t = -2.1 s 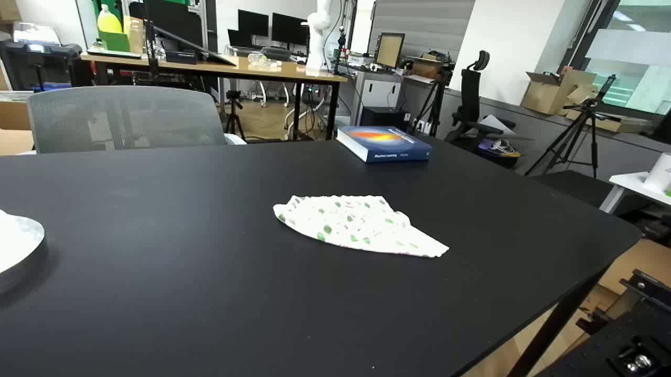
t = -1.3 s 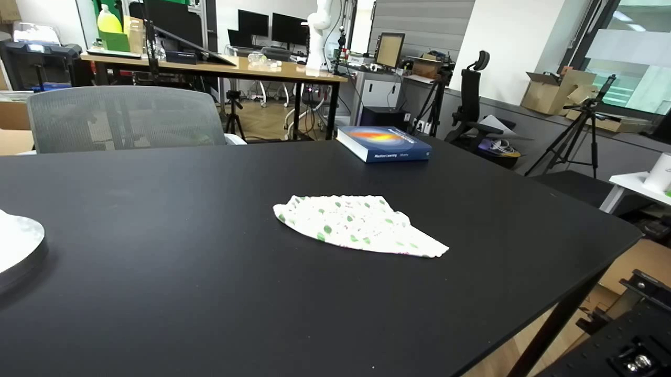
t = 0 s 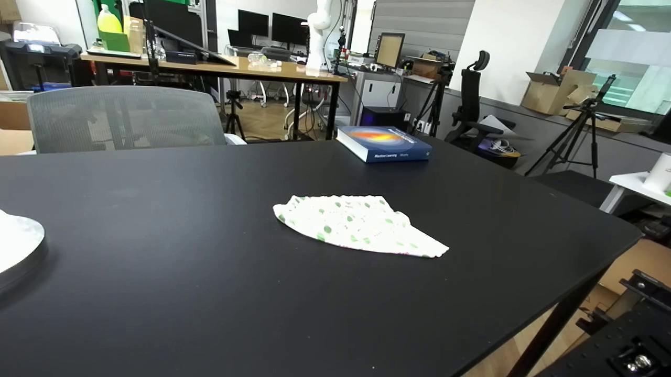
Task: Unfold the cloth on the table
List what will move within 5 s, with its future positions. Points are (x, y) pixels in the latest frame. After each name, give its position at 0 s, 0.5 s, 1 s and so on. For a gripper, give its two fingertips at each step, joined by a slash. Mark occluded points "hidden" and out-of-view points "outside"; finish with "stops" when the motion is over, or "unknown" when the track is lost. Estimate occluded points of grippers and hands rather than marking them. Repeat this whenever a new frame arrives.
gripper: outside (512, 16)/outside (463, 92)/(415, 83) (417, 114)/(374, 107) (422, 132)/(380, 127) (404, 163)/(364, 161) (380, 177)/(340, 175) (372, 194)/(332, 191) (371, 203)/(344, 200) (365, 202)/(360, 201) (358, 191)/(357, 191)

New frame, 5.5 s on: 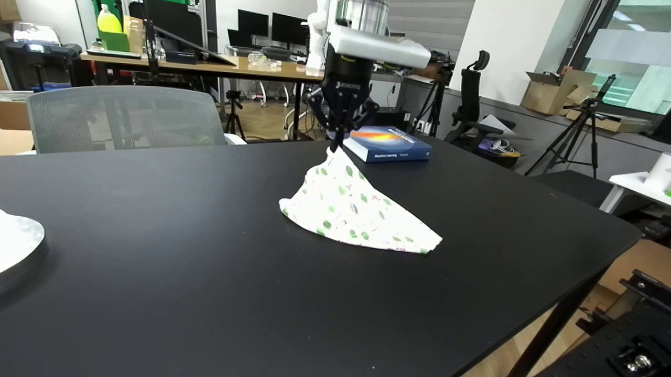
white cloth with green leaf print: (352, 210) (355, 177) (358, 143) (387, 152) (407, 193) (404, 195) (398, 196) (394, 203) stops
gripper: (336, 152)/(335, 152) (334, 84)/(333, 84) outside (416, 38)/(415, 38) (425, 113)/(425, 113) (420, 113)/(420, 113) (428, 114)/(413, 108) (429, 127)/(391, 115) (413, 163)/(365, 152) (417, 195)/(369, 188) (424, 210)/(382, 203)

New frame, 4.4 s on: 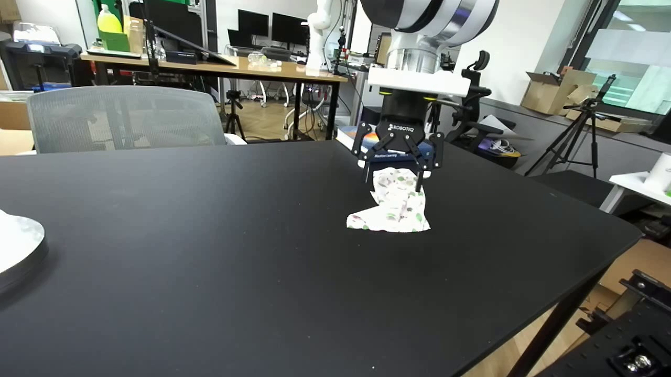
gripper: (415, 191)/(367, 182) (425, 207)/(379, 200) (416, 216)/(395, 213) (404, 214)/(403, 214) (405, 208)/(383, 204) (404, 206)/(372, 201) (392, 209)/(384, 207) (389, 208)/(388, 208) (400, 212)/(380, 209) (404, 217)/(381, 214) (393, 215)/(391, 215)

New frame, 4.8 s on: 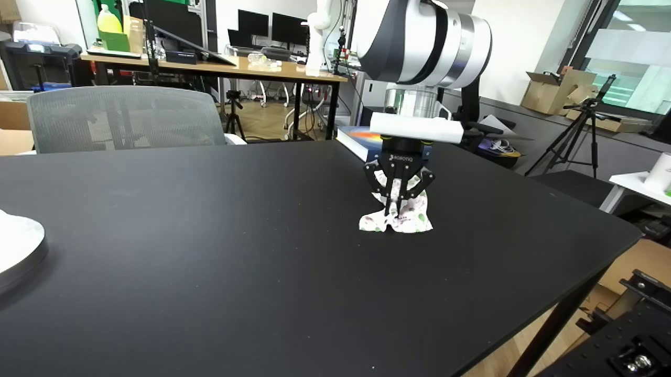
white cloth with green leaf print: (398, 205) (402, 199) (402, 188) (383, 175) (380, 197) (380, 199) (368, 205) (355, 211) (347, 216) (344, 219) (340, 221)
gripper: (396, 216)/(388, 215) (398, 214)/(396, 214) (406, 174)/(404, 174) (388, 145)/(387, 146) (378, 179)/(376, 179) (376, 179)/(376, 180) (341, 197)/(339, 198) (316, 205)/(314, 206) (314, 206)/(312, 206) (322, 205)/(305, 210) (328, 172)/(287, 185)

